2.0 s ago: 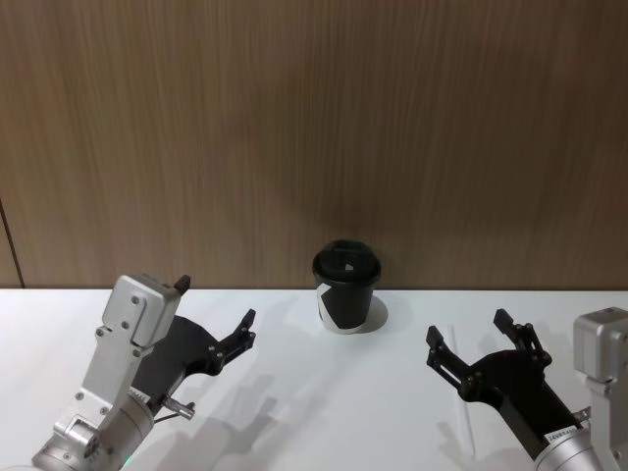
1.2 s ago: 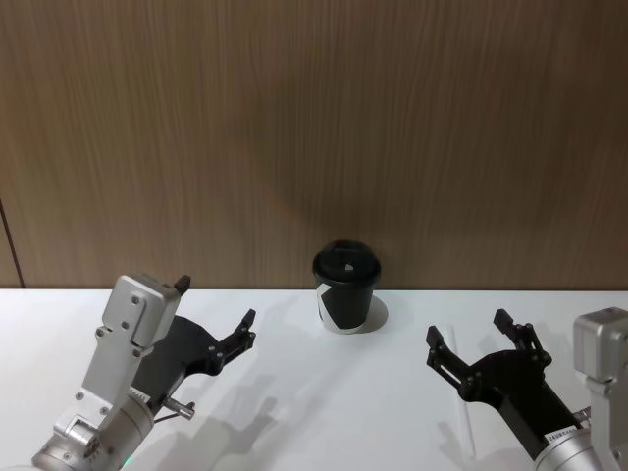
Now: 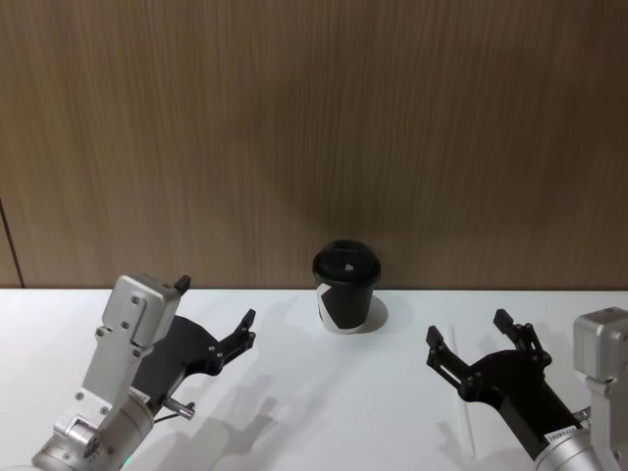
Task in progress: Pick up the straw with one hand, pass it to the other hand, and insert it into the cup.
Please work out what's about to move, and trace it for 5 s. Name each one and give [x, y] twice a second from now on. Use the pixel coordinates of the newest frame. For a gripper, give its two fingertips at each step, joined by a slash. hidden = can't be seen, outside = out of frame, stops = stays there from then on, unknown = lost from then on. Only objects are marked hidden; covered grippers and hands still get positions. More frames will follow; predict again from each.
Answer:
robot's right gripper: [435, 330]/[500, 313] [436, 338]/[502, 320] [443, 357]/[508, 338] [443, 381]/[506, 362] [444, 408]/[505, 389] [443, 418]/[503, 400] [440, 433]/[500, 415] [437, 438]/[496, 421] [434, 438]/[489, 423] [443, 435]/[475, 426] [448, 435]/[470, 429]

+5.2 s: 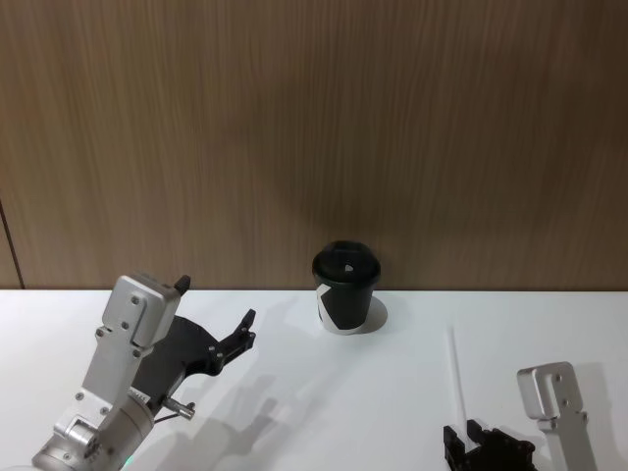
white straw: [458, 391] [440, 389] [449, 382] [481, 345] [510, 289] [499, 235] [473, 199] [436, 187] [396, 191] [380, 193] [370, 194]
robot's right gripper: [450, 435]/[469, 430] [456, 435]/[465, 432] [472, 431]/[474, 431] [516, 399]/[518, 398] [543, 345]/[546, 344] [544, 296]/[547, 295] [530, 266]/[532, 264] [507, 255]/[509, 252] [483, 257]/[484, 255] [472, 260]/[473, 257] [469, 260]/[470, 257]

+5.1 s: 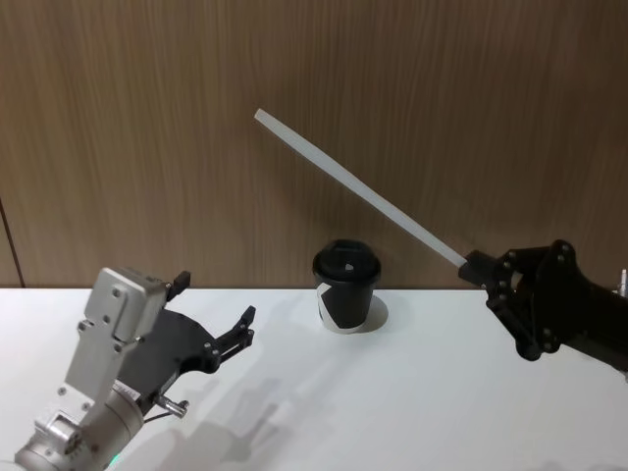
robot's left gripper: [188, 273]/[250, 309] [199, 264]/[258, 301] [228, 251]/[281, 283] [268, 245]/[313, 278] [294, 228]/[330, 262] [300, 194]/[329, 225] [320, 170]/[348, 201] [340, 159]/[369, 188] [351, 156]/[376, 178] [359, 162]/[368, 170] [358, 168]/[360, 170]

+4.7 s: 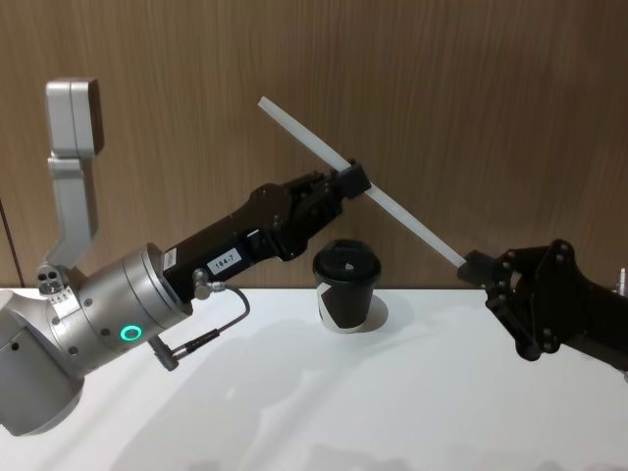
white straw: [369, 188] [369, 189] [368, 189] [358, 184] [341, 174] [325, 170] [309, 188] [299, 203] [308, 203] [320, 200] [333, 202]
robot's left gripper: [358, 165]/[363, 170] [358, 168]/[359, 169] [358, 168]/[359, 169] [353, 165]/[354, 166] [341, 158]/[343, 159] [321, 153]/[324, 155] [300, 175]/[303, 176] [301, 193]/[303, 195] [310, 190]/[312, 192] [324, 187]/[326, 189] [337, 190]/[339, 191]
robot's right gripper: [468, 261]/[469, 258] [468, 261]/[469, 257] [456, 277]/[468, 236] [451, 299]/[474, 217] stops

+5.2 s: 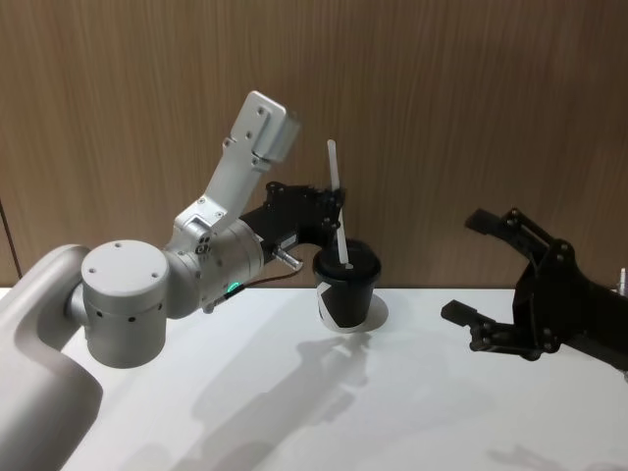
white straw: [338, 202] [343, 202] [343, 204] [342, 208] [342, 211] [341, 223] [341, 249] [346, 258] [347, 262] stops
robot's left gripper: [339, 189]/[342, 191] [344, 190]/[347, 191] [344, 191]/[346, 193] [345, 196]/[347, 197] [345, 199]/[347, 200] [341, 198]/[343, 200] [344, 198]/[351, 202] [339, 193]/[367, 208] [324, 187]/[374, 214] [307, 191]/[360, 223] [293, 196]/[349, 233]
robot's right gripper: [451, 302]/[476, 215] [451, 302]/[476, 215] [451, 302]/[476, 215] [451, 303]/[476, 215] [451, 302]/[476, 215] [451, 302]/[476, 215] [451, 302]/[476, 215] [451, 302]/[476, 215] [445, 293]/[473, 210] [345, 233]/[382, 170] [296, 164]/[346, 122]

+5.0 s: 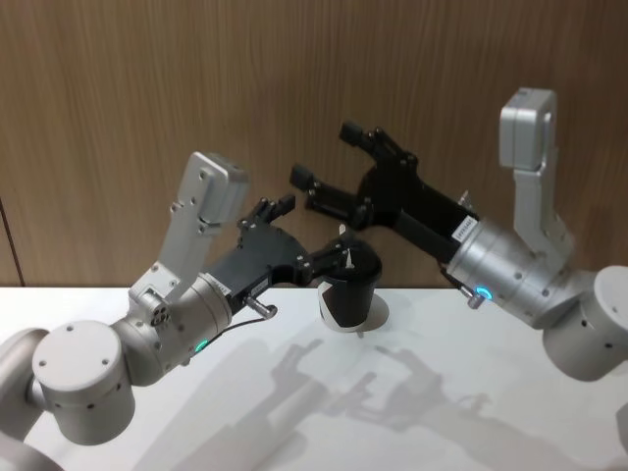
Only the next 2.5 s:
robot's left gripper: [293, 196]/[349, 233] [273, 195]/[332, 229] [252, 189]/[315, 218] [245, 187]/[309, 215] stops
robot's right gripper: [296, 164]/[346, 122] [304, 121]/[361, 89] [319, 108]/[379, 81] [324, 105]/[384, 79] stops

